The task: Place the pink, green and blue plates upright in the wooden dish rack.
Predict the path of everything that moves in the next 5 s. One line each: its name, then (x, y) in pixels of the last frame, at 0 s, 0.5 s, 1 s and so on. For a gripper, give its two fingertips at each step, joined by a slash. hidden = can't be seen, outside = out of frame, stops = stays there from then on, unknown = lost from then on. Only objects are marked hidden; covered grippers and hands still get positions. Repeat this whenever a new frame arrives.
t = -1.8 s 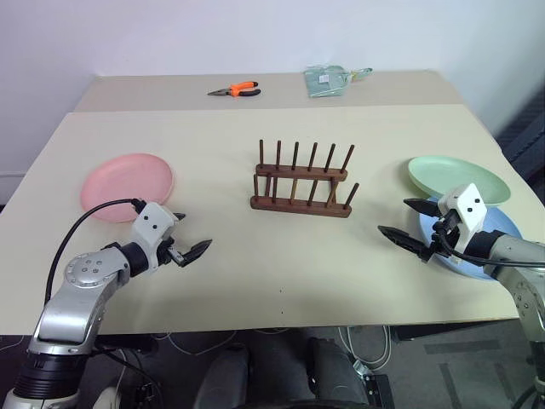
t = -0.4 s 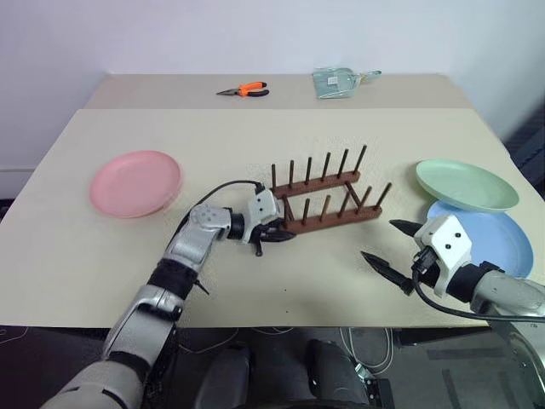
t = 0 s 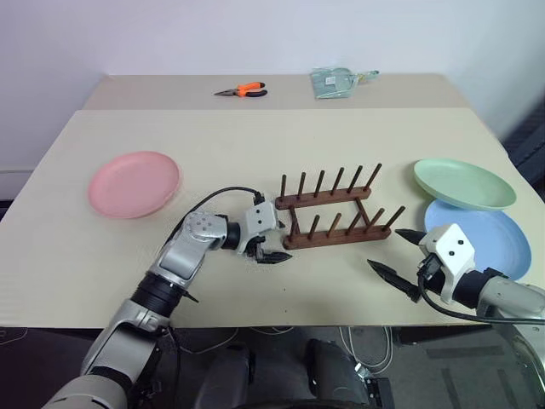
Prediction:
wooden dish rack: (335, 212) (338, 213) (337, 194) (335, 185) stops
pink plate: (133, 185) (133, 185) (133, 185) (133, 185) (131, 185) (183, 147) (277, 105) (322, 98) (414, 77) (404, 107) (396, 137)
left gripper: (285, 226)/(293, 256) (277, 262)/(278, 270) (284, 228)/(289, 234) (172, 179)/(183, 182) (108, 181)/(117, 185) (151, 153)/(155, 159) (206, 83)/(210, 87) (196, 40)/(205, 39) (246, 177)/(269, 198) (268, 195)/(287, 221) (281, 206)/(297, 235)
right gripper: (394, 230)/(367, 260) (385, 257)/(382, 262) (380, 227)/(377, 231) (356, 210)/(343, 231) (335, 201)/(316, 235) (332, 170)/(310, 210) (324, 133)/(305, 173) (327, 139)/(319, 155) (414, 89)/(406, 90) (411, 107)/(402, 109) (448, 120)/(428, 126)

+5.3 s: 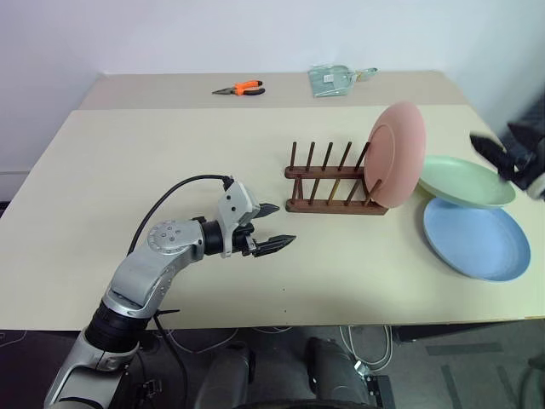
green plate: (462, 182) (462, 180) (477, 126) (417, 47) (374, 111) (358, 135) (350, 151) (353, 154) (354, 154) (354, 154) (350, 153)
blue plate: (474, 237) (474, 234) (472, 232) (472, 232) (472, 232) (472, 232) (472, 232) (478, 229) hidden (307, 61) (308, 101)
left gripper: (280, 208)/(296, 237) (283, 211)/(298, 239) (277, 211)/(293, 240) (255, 201)/(272, 227) (248, 202)/(265, 226) (249, 202)/(266, 226) (258, 203)/(274, 229) (265, 206)/(281, 232) (254, 203)/(271, 227) (230, 195)/(249, 216) (219, 194)/(240, 214)
right gripper: (508, 124)/(470, 135) (445, 196)/(441, 205) (477, 140)/(467, 147) (434, 46)/(425, 49) (380, 106)/(371, 108) (391, 102)/(371, 109) (442, 169)/(408, 187) (454, 228)/(436, 243) (495, 105)/(487, 110) (402, 23)/(393, 25) (317, 65)/(309, 67)

